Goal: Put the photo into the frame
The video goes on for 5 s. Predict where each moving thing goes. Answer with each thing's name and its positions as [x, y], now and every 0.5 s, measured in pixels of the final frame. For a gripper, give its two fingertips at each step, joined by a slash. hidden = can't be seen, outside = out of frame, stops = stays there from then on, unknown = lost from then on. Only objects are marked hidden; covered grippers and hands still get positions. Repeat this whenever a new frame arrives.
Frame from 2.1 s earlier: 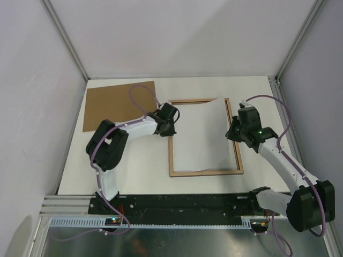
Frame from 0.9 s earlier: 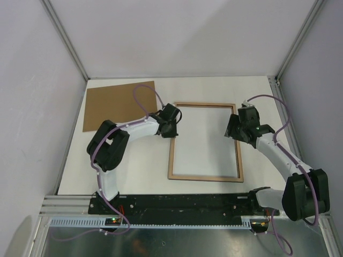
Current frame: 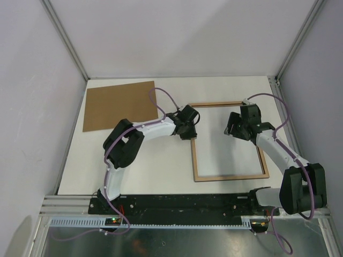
brown backing board: [121, 106] [121, 106] [121, 106] [121, 106] [121, 106] [121, 106] [123, 105] [125, 104] [131, 107] [140, 111] [152, 113]
robot's left gripper: [191, 138]/[195, 138] [180, 124]/[192, 120] [108, 107]/[118, 99] [91, 122]/[101, 114] [81, 124]/[92, 115] [82, 124]/[93, 115] [86, 123]/[97, 114] [89, 124]/[100, 116] [95, 126]/[107, 119] [103, 129]/[114, 122] [114, 129]/[126, 122]
robot's right gripper: [225, 132]/[236, 135] [218, 126]/[229, 129] [176, 113]/[186, 115] [158, 109]/[167, 111] [157, 112]/[166, 113] [155, 114]/[164, 115] [153, 116]/[162, 117] [155, 115]/[164, 116] [161, 120]/[170, 121] [167, 125]/[178, 127] [177, 131]/[188, 132]

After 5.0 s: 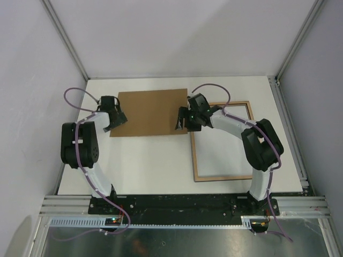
brown backing board: [151, 113] [167, 117] [173, 114] [177, 114] [178, 114] [177, 113] [176, 110] [174, 108] [174, 107] [175, 104] [172, 103]
robot's left gripper: [113, 129]/[125, 122] [127, 128]/[139, 123] [134, 128]/[147, 124] [137, 128]/[150, 124] [138, 128]/[151, 124] [139, 129]/[151, 124] [138, 129]/[151, 125] [138, 129]/[151, 125] [145, 115]/[162, 116] [163, 122]/[179, 134] [166, 123]/[179, 136]
robot's right gripper: [175, 129]/[187, 130] [189, 140]/[200, 142] [198, 128]/[209, 131] [204, 120]/[215, 124] [208, 116]/[217, 121] [204, 115]/[212, 120] [205, 111]/[210, 115] [199, 110]/[200, 111] [196, 105]/[196, 105] [197, 101]/[197, 101] [193, 97]/[193, 97]

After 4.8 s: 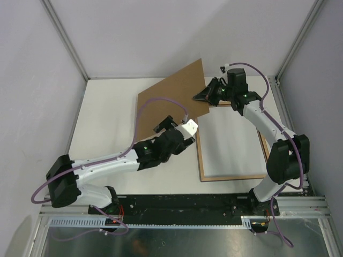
wooden picture frame: [232, 140] [232, 140] [232, 140] [232, 140] [232, 140] [232, 140] [232, 140] [231, 140] [215, 136] [205, 134] [203, 134]
white photo sheet: [231, 140] [231, 140] [231, 140] [231, 140] [231, 140] [231, 140] [231, 140] [230, 140] [215, 136] [205, 134] [203, 134]
brown backing board: [172, 102] [172, 104] [171, 104] [168, 102] [160, 87] [152, 78] [144, 87] [145, 91] [135, 90] [124, 89] [142, 94]
robot's left gripper: [166, 124]/[181, 137] [164, 117]/[176, 128] [165, 115]/[172, 121] [168, 116]/[168, 116] [157, 103]/[157, 103] [154, 83]/[154, 83] [137, 83]/[137, 83] [132, 85]/[132, 85] [120, 82]/[120, 82] [106, 82]/[106, 82] [118, 81]/[118, 81]
robot's right gripper: [194, 98]/[194, 98] [194, 99]/[194, 99] [194, 99]/[194, 99] [192, 94]/[198, 100] [216, 78]/[226, 84] [199, 134]/[209, 135] [194, 147]/[201, 146] [196, 148]/[200, 148] [186, 146]/[188, 145] [165, 140]/[175, 140] [220, 116]/[230, 121]

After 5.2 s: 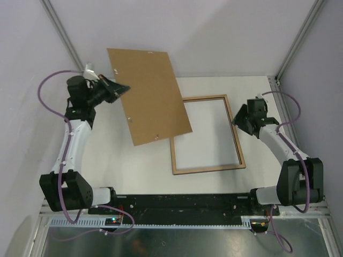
wooden picture frame: [203, 134] [203, 134] [199, 133] [194, 132] stops
white photo sheet: [203, 134] [203, 134] [199, 133] [194, 132] stops
brown backing board: [151, 96] [173, 111] [180, 116] [180, 121] [183, 126] [187, 125] [189, 127] [190, 125] [192, 125] stops
robot's left gripper: [129, 87]/[129, 87] [154, 100]/[154, 100] [159, 105]/[159, 105] [160, 110]/[160, 110] [164, 114]/[164, 114] [168, 113]/[168, 113] [171, 115]/[171, 115] [172, 112]/[172, 112] [174, 113]/[174, 113] [176, 114]/[176, 114] [177, 118]/[179, 115]
robot's right gripper: [233, 122]/[243, 128] [246, 132]/[247, 134] [238, 139]/[239, 139] [228, 142]/[229, 143] [232, 137]/[233, 138] [231, 137]/[232, 138] [230, 135]/[231, 136] stops

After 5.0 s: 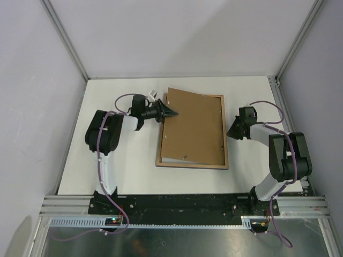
robot's left gripper: [177, 117]/[178, 114] [174, 123]/[179, 116] [168, 122]/[176, 116] [161, 122]/[171, 117] [160, 123]/[165, 121] [158, 126]/[162, 126] [158, 128]/[161, 127] [158, 128]/[161, 127] [158, 128]/[161, 127] [157, 129]/[162, 129] [154, 137]/[163, 137]
robot's right gripper: [227, 134]/[228, 135] [227, 134]/[228, 135] [227, 134]/[228, 135] [227, 134]/[228, 135] [225, 134]/[229, 136] [225, 135]/[233, 139] [220, 141]/[232, 145] [217, 148]/[228, 150] [219, 147]/[224, 148] stops

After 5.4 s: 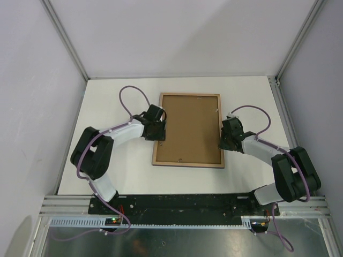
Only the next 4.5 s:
robot's left gripper: [155, 140]/[164, 140] [155, 142]/[162, 143] [156, 142]/[159, 142] [157, 137]/[160, 137] [155, 127]/[157, 127] [149, 121]/[155, 121] [146, 113]/[158, 113] [151, 107]/[163, 108] [157, 109]/[163, 110] [158, 121]/[159, 122]
robot's right gripper: [220, 146]/[223, 147] [220, 146]/[223, 146] [220, 146]/[223, 146] [220, 146]/[223, 147] [209, 158]/[212, 158] [198, 161]/[209, 162] [217, 140]/[228, 145] [225, 119]/[235, 126] [219, 121]/[228, 126] [221, 124]/[225, 126]

